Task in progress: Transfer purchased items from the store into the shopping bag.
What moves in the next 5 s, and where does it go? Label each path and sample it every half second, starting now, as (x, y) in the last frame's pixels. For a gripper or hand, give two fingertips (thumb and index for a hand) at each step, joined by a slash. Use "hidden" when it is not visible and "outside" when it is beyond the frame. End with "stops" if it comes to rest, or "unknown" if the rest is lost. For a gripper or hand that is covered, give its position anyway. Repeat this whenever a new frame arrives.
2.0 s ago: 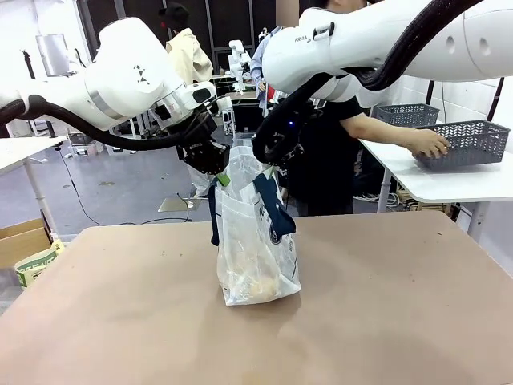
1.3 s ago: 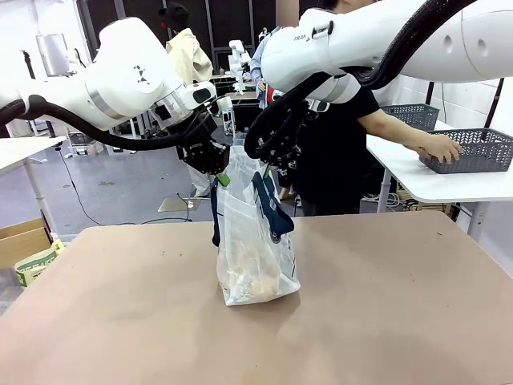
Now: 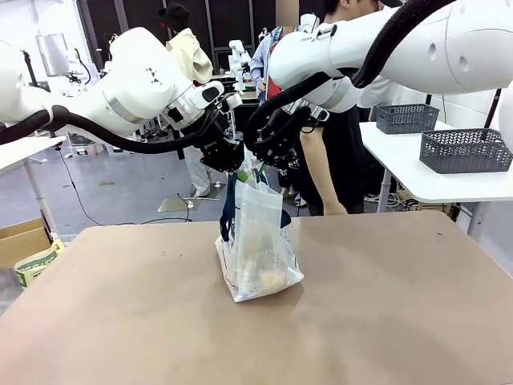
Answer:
gray perforated plastic basket: (407, 119) (407, 119) (407, 119) (407, 119) (410, 125) (426, 132) (437, 134) stops
hand on the left: (347, 217)/(341, 225) (337, 216)/(333, 224) (353, 214)/(349, 222) (359, 212)/(355, 220) (355, 210)/(351, 218) (351, 210)/(347, 217) (348, 210)/(344, 217) (343, 211)/(339, 218) (341, 212)/(337, 219) (344, 211)/(340, 218) (352, 210)/(348, 217)
hand on the right: outside outside outside (392, 114)/(396, 110) (396, 125)/(398, 119) (412, 132)/(415, 124) (413, 128)/(413, 120) outside outside outside outside
robot's left gripper: (245, 181)/(245, 181) (249, 182)/(249, 183) (250, 181)/(250, 181) (254, 177)/(251, 178) (259, 170)/(250, 173) (263, 169)/(244, 176) (264, 180)/(241, 187) (268, 183)/(244, 191) (265, 185)/(250, 190) (258, 190)/(255, 191) (255, 191)/(255, 191)

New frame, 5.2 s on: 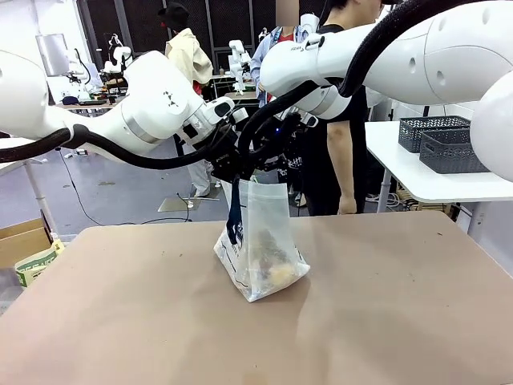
translucent shopping bag with navy handles: (260, 237) (260, 237) (260, 237) (260, 237) (258, 236) (247, 233) stops
hand on the left: (356, 210)/(351, 217) (364, 209)/(359, 213) (365, 209)/(361, 214) (367, 209)/(363, 215) (370, 209)/(366, 215) (374, 207)/(370, 213) (378, 207)/(374, 213) (379, 207)/(375, 213) (379, 207)/(375, 213) (375, 208)/(371, 213) (371, 208)/(367, 214)
robot's left gripper: (255, 190)/(255, 191) (255, 191)/(255, 191) (255, 190)/(255, 191) (256, 191)/(255, 191) (253, 191)/(252, 191) (244, 195)/(243, 195) stops
robot's right gripper: (248, 179)/(247, 178) (256, 172)/(241, 162) (283, 167)/(259, 142) (305, 177)/(276, 154) (348, 185)/(309, 179) (374, 182)/(342, 183) (370, 186)/(340, 189) (384, 159)/(373, 175) (365, 143)/(357, 160) stops

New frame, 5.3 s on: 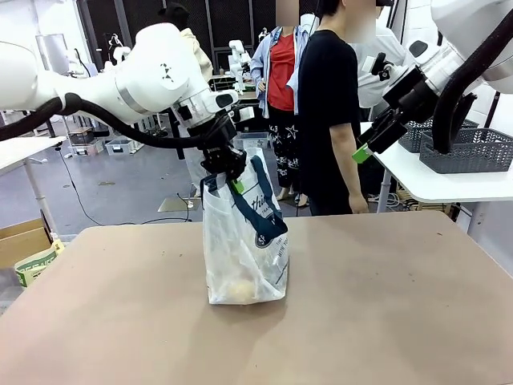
translucent shopping bag with navy handles: (244, 230) (212, 207) (164, 190) (115, 197) (85, 219) (77, 222) (73, 221) (68, 221) (62, 226) (61, 229) (58, 232)
robot's left gripper: (241, 193)/(241, 193) (217, 165)/(217, 165) (167, 145)/(166, 145) (108, 158)/(108, 158) (82, 179)/(81, 179) (83, 183)/(82, 183) (82, 176)/(82, 176) (64, 185)/(63, 185) (62, 193)/(62, 192) (58, 196)/(57, 195) (58, 195)/(58, 195)

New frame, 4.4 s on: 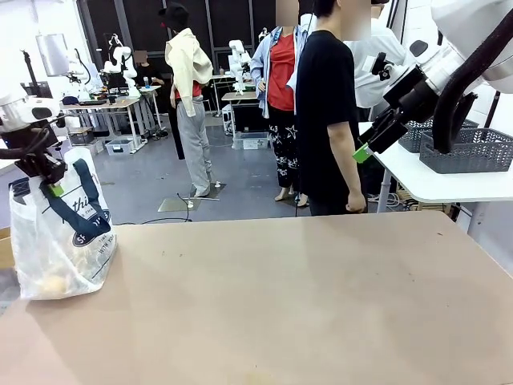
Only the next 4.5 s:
robot's left gripper: (58, 195)/(58, 195) (58, 195)/(58, 195) (63, 196)/(53, 194) (64, 186)/(42, 182) (61, 170)/(36, 164) (71, 154)/(63, 146) (83, 148)/(88, 140) stops

